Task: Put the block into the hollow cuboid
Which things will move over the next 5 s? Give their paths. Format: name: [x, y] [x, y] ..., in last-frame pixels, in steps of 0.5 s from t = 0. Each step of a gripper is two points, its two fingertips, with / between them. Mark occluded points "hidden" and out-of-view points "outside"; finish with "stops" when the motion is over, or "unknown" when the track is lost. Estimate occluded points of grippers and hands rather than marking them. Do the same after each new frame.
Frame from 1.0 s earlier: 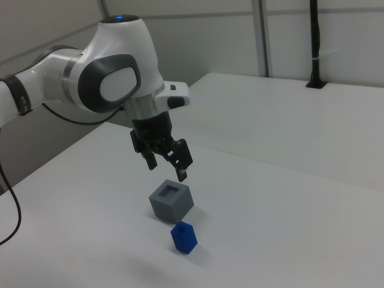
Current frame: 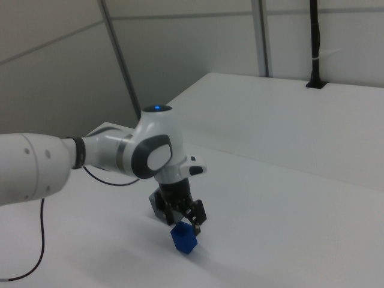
blue block: [184, 238] [183, 238] [182, 238] [178, 205] [174, 190] [171, 187] [168, 185] [166, 186] stops
gripper: [196, 233]/[172, 224] [193, 233]/[171, 225] [189, 234]/[176, 229] [187, 190]/[173, 187] [178, 182]/[167, 178] [170, 178]/[159, 174] [171, 181]/[161, 177] [171, 181]/[161, 178] [170, 185]/[158, 182] [173, 181]/[154, 177] [178, 156]/[156, 148]

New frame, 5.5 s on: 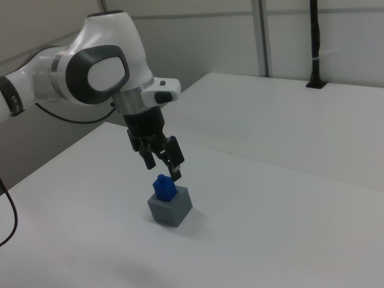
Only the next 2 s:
gripper: [177, 178]/[154, 168] [181, 179]/[158, 167] [180, 177]/[156, 165] [182, 178]/[158, 165] [187, 180]/[163, 167]

